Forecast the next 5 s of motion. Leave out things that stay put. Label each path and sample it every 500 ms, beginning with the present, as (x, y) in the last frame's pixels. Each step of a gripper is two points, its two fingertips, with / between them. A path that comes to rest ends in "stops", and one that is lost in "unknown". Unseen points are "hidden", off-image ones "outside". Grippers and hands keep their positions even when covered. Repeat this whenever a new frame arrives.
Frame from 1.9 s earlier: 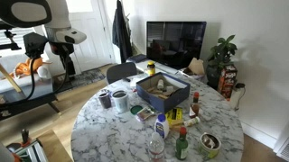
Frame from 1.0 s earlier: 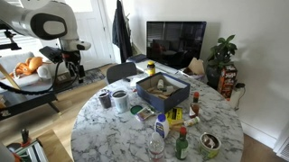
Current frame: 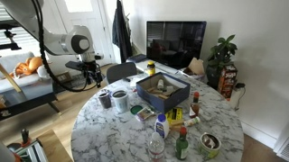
gripper: (100, 87)/(91, 85) (103, 91)/(95, 88) (110, 93)/(102, 88) (119, 97)/(115, 90) (123, 103)/(120, 96) (119, 100)/(118, 98) (118, 97)/(117, 95) (119, 93)/(116, 87) (108, 89)/(101, 84) (103, 93)/(96, 90) (104, 95)/(98, 92)

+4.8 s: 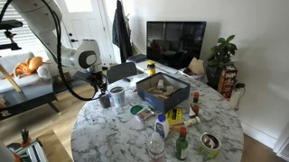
gripper: (104, 95)/(97, 92) (105, 95)/(99, 93) (105, 97)/(99, 94) (105, 97)/(99, 95) (104, 98)/(101, 96) (104, 96)/(103, 96) (103, 94)/(102, 94) (102, 93)/(101, 93) (104, 87)/(103, 87) (117, 86)/(117, 85) (124, 94)/(124, 93)

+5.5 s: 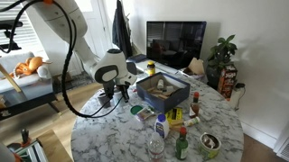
round green lid: (137, 110) (137, 110) (137, 110) (136, 110) (136, 110) (131, 113) (128, 116) stops
gripper: (127, 102)/(126, 101) (130, 103)/(129, 102) (131, 108)/(131, 107) (133, 109)/(133, 108) (134, 112)/(134, 111) (129, 115)/(129, 114) (124, 118)/(124, 117) (127, 119)/(126, 115) (130, 118)/(127, 110) (132, 120)/(129, 110) (136, 122)/(132, 114)

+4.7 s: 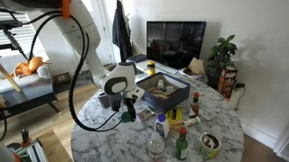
gripper: (133, 121)/(129, 112) (135, 122)/(132, 117) (133, 122)/(131, 118) (133, 122)/(129, 117) (132, 122)/(129, 118) (128, 124)/(124, 116) (125, 124)/(123, 118) (127, 124)/(126, 119) (127, 122)/(127, 121) (128, 122)/(127, 121) (131, 118)/(131, 118)

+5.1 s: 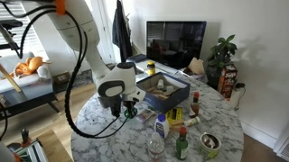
round green lid: (131, 112) (129, 109) (127, 105) (122, 98) (117, 92) (115, 90) (113, 85) (114, 85) (117, 86) (120, 87) (121, 86)
gripper: (132, 118)/(131, 117) (133, 112)/(132, 112) (132, 109)/(132, 109) (129, 100)/(129, 100) (123, 93)/(123, 93) (122, 90)/(121, 90) (119, 85)/(118, 85) (120, 85)/(119, 85) (122, 85)/(122, 85) (125, 85)/(125, 85) (126, 83)/(126, 83)

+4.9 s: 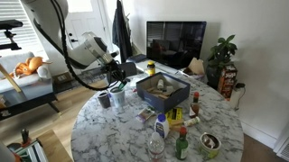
round green lid: (121, 86) (121, 85) (120, 85) (118, 84) (117, 83) stops
gripper: (126, 84)/(126, 84) (126, 83)/(125, 83) (125, 81)/(124, 81) (122, 81)/(121, 82) (121, 80)/(120, 81) (122, 78)/(122, 79) (122, 78)/(122, 78) (122, 78)/(121, 78) (120, 77)/(119, 77) stops

